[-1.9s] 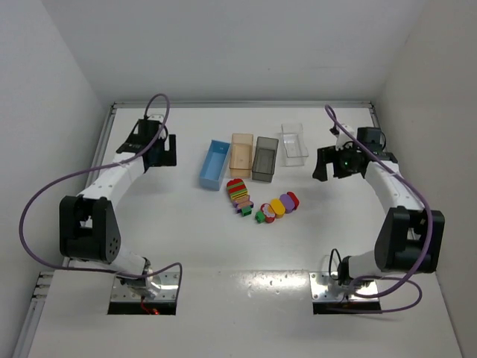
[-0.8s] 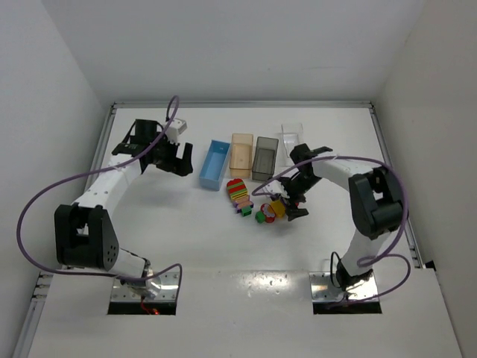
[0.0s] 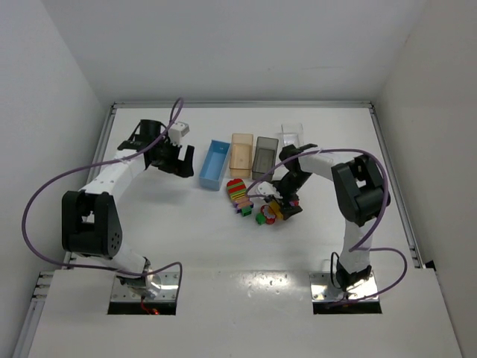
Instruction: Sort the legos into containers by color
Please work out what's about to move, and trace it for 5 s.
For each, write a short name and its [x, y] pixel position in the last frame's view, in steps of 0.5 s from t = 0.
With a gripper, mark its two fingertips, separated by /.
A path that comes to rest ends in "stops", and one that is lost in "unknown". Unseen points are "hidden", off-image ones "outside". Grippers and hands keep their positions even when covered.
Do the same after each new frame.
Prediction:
small green brick: [261, 219] [256, 201] [246, 180] [240, 178] [234, 175] [218, 164] [216, 165] [220, 171] [224, 175] [227, 171] [215, 154]
red flower-print brick: [268, 214] [264, 199] [255, 179] [250, 177] [245, 174] [228, 164] [226, 164] [230, 171] [235, 175] [241, 173] [242, 156]
yellow oval brick: [277, 210] [273, 196] [264, 179] [258, 179] [256, 179] [266, 188] [273, 199] [278, 211] stops
red curved brick: [293, 202] [293, 202] hidden [281, 186] [277, 185] hidden [292, 207] [296, 218] stops
robot's left gripper: [172, 166]/[193, 174] [182, 166]/[199, 174] [222, 167]/[232, 173] [235, 170]/[243, 175] [238, 174]/[240, 174] [218, 160]/[221, 161] [218, 161]/[221, 162] [218, 168]/[222, 170] [228, 172]/[230, 175] [231, 168]/[233, 170] [202, 143]/[207, 144]
robot's right gripper: [284, 220]/[271, 203] [280, 214]/[273, 200] [262, 188]/[263, 171] [259, 189]/[261, 172] [256, 188]/[259, 171] [267, 199]/[271, 181] [276, 212]/[280, 197] [262, 196]/[269, 178] [240, 175]/[241, 170] [239, 174]/[238, 173] [250, 151]/[252, 149]

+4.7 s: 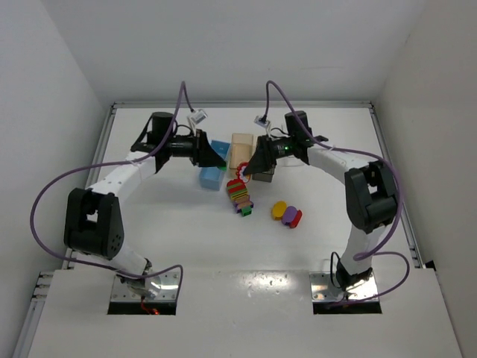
small green brick: [222, 166] [210, 145] [212, 152] [213, 165] [213, 177] hidden hidden hidden hidden hidden hidden
red flower-print brick: [244, 172] [240, 144] [242, 151] stops
robot's left gripper: [223, 160]/[225, 162] [206, 140]/[213, 141] [208, 146]/[216, 147] [207, 157]/[221, 161] [232, 157]/[242, 167] [271, 197]/[269, 214] [280, 200]/[271, 222] [286, 196]/[277, 218] [285, 204]/[275, 222] [286, 209]/[274, 229] [290, 212]/[283, 230]
robot's right gripper: [244, 172]/[244, 171] [239, 143]/[244, 141] [239, 154]/[245, 152] [236, 155]/[254, 149] [273, 156]/[293, 143] [322, 201]/[346, 191] [341, 194]/[369, 187] [343, 188]/[371, 180] [335, 189]/[360, 180] [331, 190]/[354, 182] [331, 190]/[354, 182]

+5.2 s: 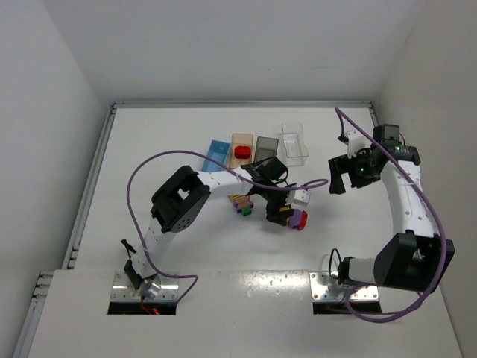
yellow oval brick: [284, 216] [283, 214] [283, 195] [284, 186] [284, 185] [284, 180] [271, 185] [271, 148] [268, 152] [265, 162] [264, 164]
purple oval brick: [295, 219] [292, 216] [295, 196] [296, 186] [296, 185] [297, 180] [304, 177] [304, 177] [306, 177] [306, 170] [301, 168]
red curved brick: [303, 220] [300, 218] [303, 196] [304, 186] [304, 184] [305, 178] [312, 175] [312, 175] [314, 174] [314, 166] [309, 164]
robot's left gripper: [290, 210]/[286, 225] [286, 207]/[284, 223] [284, 186]/[285, 203] [288, 180]/[289, 197] [289, 176]/[291, 194] [289, 171]/[291, 190] [274, 177]/[277, 195] [269, 136]/[277, 151] [264, 152]/[273, 164] [275, 139]/[283, 147] [294, 159]/[290, 161]
robot's right gripper: [331, 191]/[354, 183] [327, 191]/[349, 184] [307, 194]/[319, 194] [304, 186]/[308, 188] [302, 187]/[306, 190] [303, 187]/[305, 188] [312, 182]/[313, 184] [313, 182]/[314, 183] [315, 181]/[316, 182] [315, 175]/[316, 176] [309, 172]/[310, 172]

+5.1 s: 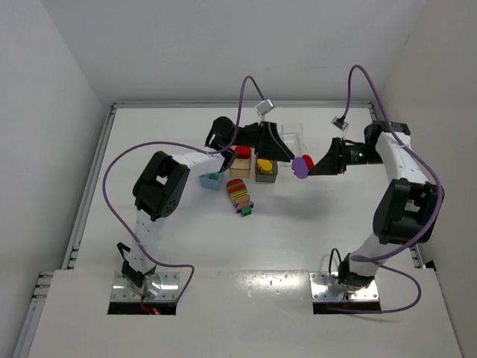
purple oval brick: [300, 168] [300, 171] [301, 171] [298, 161] [296, 137] [291, 153] [291, 157] stops
red curved brick: [308, 164] [306, 165] [306, 164] [317, 153] [325, 150] [328, 146] [314, 148] [263, 149] [242, 154] [240, 161] [240, 163]
robot's left gripper: [295, 157]/[291, 159] [296, 166]/[296, 169] [296, 169]/[296, 171] [288, 177]/[289, 180] [292, 128]/[298, 132] [283, 148]/[292, 153] [287, 130]/[302, 138] [179, 81]/[203, 78] [172, 114]/[196, 114] [185, 129]/[206, 135] [159, 137]/[185, 135]
robot's right gripper: [308, 173]/[309, 172] [307, 173]/[308, 172] [308, 172]/[309, 171] [322, 158]/[324, 157] [327, 158]/[329, 157] [330, 154]/[333, 154] [316, 155]/[319, 154] [261, 155]/[265, 152] [247, 158]/[252, 155] [239, 162]/[250, 154] [251, 205]/[265, 193]

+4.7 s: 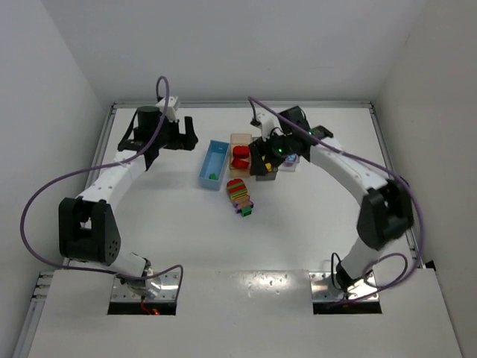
rounded red and green brick piece: [236, 183] [236, 183] hidden hidden [254, 201] [244, 198] [237, 196] [237, 195] [232, 182] [229, 174] [229, 181]
red, green and yellow striped brick stack: [238, 193] [238, 193] [238, 193] hidden [261, 208] [252, 203] [246, 200] [246, 200] [240, 188] [237, 181] [236, 188]
purple butterfly piece with green brick: [244, 206] [244, 206] [244, 206] [245, 205] [265, 216] hidden hidden hidden hidden hidden [278, 234]
robot's left gripper: [173, 136]/[196, 139] [151, 138]/[177, 135] [146, 147]/[173, 144] [143, 149]/[170, 147] [172, 157]/[193, 163] [221, 183]/[230, 189] [233, 183]/[240, 189] [240, 190]/[243, 193] [231, 171]/[233, 173] [233, 170]/[235, 172] [230, 177]/[233, 180]
robot's right gripper: [251, 174]/[263, 163] [248, 206]/[266, 197] [234, 205]/[254, 197] [238, 205]/[251, 199] [259, 223]/[272, 213] [257, 215]/[265, 199] [252, 216]/[258, 199] [252, 211]/[259, 194] [264, 220]/[271, 203] [271, 236]/[276, 219] [268, 233]/[276, 213]

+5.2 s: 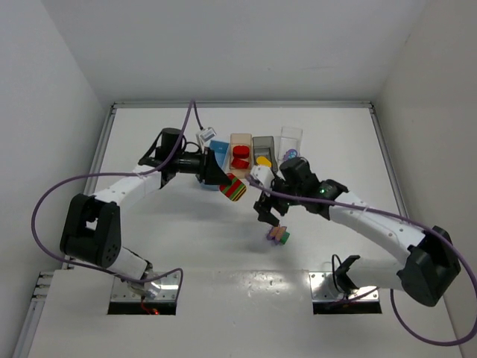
rounded red and green brick piece: [228, 183] [232, 177] [231, 180] [230, 176] [223, 160] [222, 151] [223, 159] [221, 161] [221, 166] [225, 173] [227, 178]
red, green and yellow striped brick stack: [236, 190] [240, 184] [239, 187] [240, 190] [242, 195] [253, 190] [258, 203] stops
robot's left gripper: [229, 179]/[232, 182] [234, 172]/[235, 175] [235, 175]/[235, 178] [235, 177]/[235, 180] [227, 160]/[228, 163] [220, 143]/[224, 145] [223, 155]/[228, 157] [221, 157]/[226, 159] [217, 160]/[221, 162] [225, 165]/[226, 168] [231, 175]/[231, 177]
robot's right gripper: [258, 218]/[266, 197] [250, 212]/[252, 200] [247, 192]/[246, 186] [245, 189]/[244, 186] [248, 195]/[247, 192] [260, 193]/[260, 190] [263, 203]/[264, 199] [264, 209]/[267, 204] [259, 209]/[267, 195] [243, 195]/[245, 184] [233, 182]/[233, 174]

